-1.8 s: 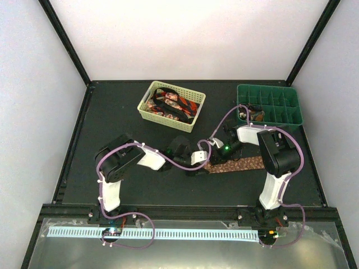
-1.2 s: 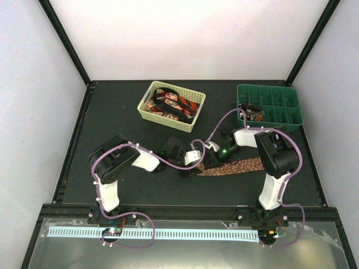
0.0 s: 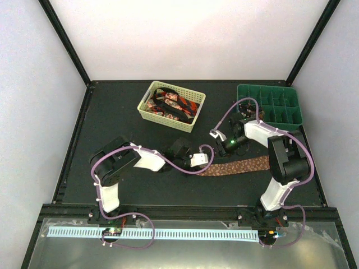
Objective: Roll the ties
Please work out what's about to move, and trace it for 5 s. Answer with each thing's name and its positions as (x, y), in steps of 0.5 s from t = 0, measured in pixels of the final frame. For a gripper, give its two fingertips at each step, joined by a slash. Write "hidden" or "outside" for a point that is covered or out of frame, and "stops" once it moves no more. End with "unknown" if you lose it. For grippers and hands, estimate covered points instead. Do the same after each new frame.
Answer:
brown floral tie: (243, 166) (243, 166) (243, 166) (243, 166) (243, 166) (242, 166) (241, 164) (240, 160) stops
left gripper: (202, 171)/(202, 164) (202, 171)/(202, 164) (202, 171)/(202, 164) (202, 171)/(202, 164) (197, 175)/(198, 166) (194, 179)/(196, 166) (196, 175)/(197, 163) (194, 168)/(194, 160) (193, 170)/(193, 158) (197, 167)/(196, 158) (198, 167)/(197, 159)
right gripper: (217, 150)/(222, 156) (217, 154)/(222, 161) (216, 158)/(223, 165) (211, 160)/(217, 166) (209, 163)/(213, 167) (208, 165)/(210, 168) (206, 163)/(208, 166) (203, 160)/(205, 163) (202, 160)/(204, 163) (206, 156)/(209, 160) (213, 151)/(217, 156)

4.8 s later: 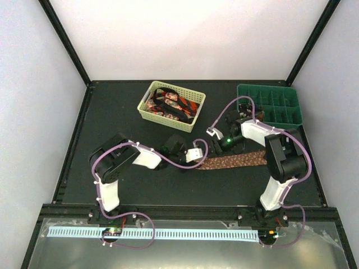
brown floral tie: (238, 161) (238, 161) (238, 161) (238, 161) (239, 161) (238, 161) (237, 161) (237, 161) (236, 161) (231, 162) (231, 162)
left gripper: (198, 166)/(197, 159) (196, 168)/(196, 159) (195, 171)/(195, 160) (195, 173)/(195, 159) (200, 170)/(199, 158) (203, 168)/(203, 158) (204, 166)/(204, 159) (204, 167)/(204, 159) (195, 174)/(197, 160) (191, 174)/(191, 159) (197, 172)/(196, 159)
right gripper: (214, 150)/(218, 155) (211, 154)/(214, 158) (208, 158)/(211, 161) (205, 161)/(208, 164) (206, 161)/(208, 164) (209, 158)/(212, 161) (218, 150)/(222, 156) (214, 154)/(219, 160) (211, 161)/(213, 164) (204, 163)/(206, 165) (203, 162)/(205, 165)

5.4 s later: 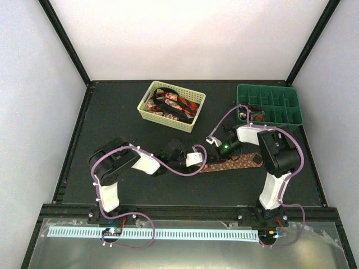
brown floral tie: (232, 162) (232, 162) (231, 163) (229, 163) (230, 163) (231, 163) (231, 163) (231, 163) (231, 163) (230, 163) (223, 160)
left gripper: (200, 169)/(199, 160) (199, 169)/(199, 161) (192, 173)/(193, 159) (195, 174)/(194, 160) (205, 172)/(202, 158) (205, 169)/(203, 159) (204, 168)/(203, 159) (204, 168)/(203, 159) (205, 168)/(204, 159) (203, 168)/(202, 160) (194, 172)/(194, 160)
right gripper: (206, 161)/(208, 164) (210, 156)/(214, 162) (207, 164)/(210, 167) (205, 165)/(207, 167) (208, 164)/(210, 167) (208, 164)/(211, 166) (209, 162)/(212, 166) (211, 159)/(215, 164) (212, 157)/(217, 162) (211, 158)/(217, 164) (206, 158)/(211, 163)

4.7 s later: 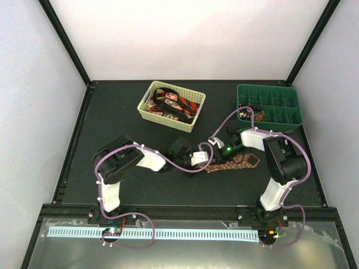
brown floral tie: (229, 163) (219, 158) (218, 157) (219, 157) (219, 158) (219, 159) stops
left gripper: (202, 168)/(201, 160) (190, 174)/(191, 160) (192, 172)/(192, 159) (197, 168)/(196, 159) (198, 168)/(196, 159) (195, 169)/(194, 159) (193, 168)/(191, 157) stops
right gripper: (211, 159)/(217, 165) (204, 157)/(209, 163) (203, 157)/(208, 163) (208, 154)/(213, 160) (211, 151)/(216, 156) (209, 155)/(213, 159) (208, 158)/(211, 161) (206, 157)/(210, 161) (200, 156)/(205, 162) stops

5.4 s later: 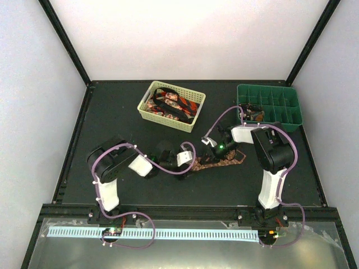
brown floral tie: (218, 161) (219, 161) (219, 162) (219, 162) (218, 161) (218, 161) (217, 162) (216, 162) (211, 160) stops
left gripper: (191, 173)/(191, 158) (198, 167)/(196, 156) (196, 166)/(195, 157) (196, 167)/(195, 157) (193, 172)/(191, 157) (200, 168)/(197, 155) (198, 165)/(196, 156) (197, 166)/(196, 156) (190, 169)/(189, 155) (194, 170)/(192, 155) (196, 168)/(195, 156)
right gripper: (199, 160)/(202, 164) (202, 159)/(205, 163) (207, 153)/(212, 159) (203, 157)/(207, 162) (203, 160)/(206, 164) (204, 158)/(207, 162) (208, 154)/(213, 159) (204, 155)/(209, 160) (200, 157)/(203, 161) (200, 157)/(202, 161) (207, 154)/(211, 160)

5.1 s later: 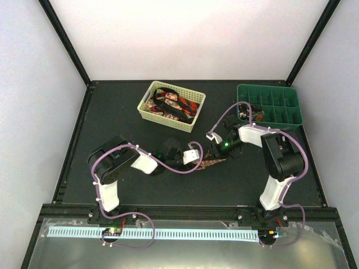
left gripper: (196, 167)/(196, 157) (198, 166)/(197, 157) (196, 167)/(196, 156) (196, 169)/(196, 155) (202, 164)/(200, 154) (200, 162)/(199, 153) (200, 162)/(199, 153) (197, 166)/(198, 153) (205, 161)/(203, 150) stops
right gripper: (209, 154)/(214, 160) (207, 154)/(212, 160) (205, 155)/(209, 160) (205, 156)/(207, 160) (208, 154)/(211, 159) (215, 148)/(220, 154) (208, 151)/(213, 156) (209, 153)/(212, 157) (210, 153)/(214, 157) (218, 146)/(222, 151) (218, 147)/(222, 153)

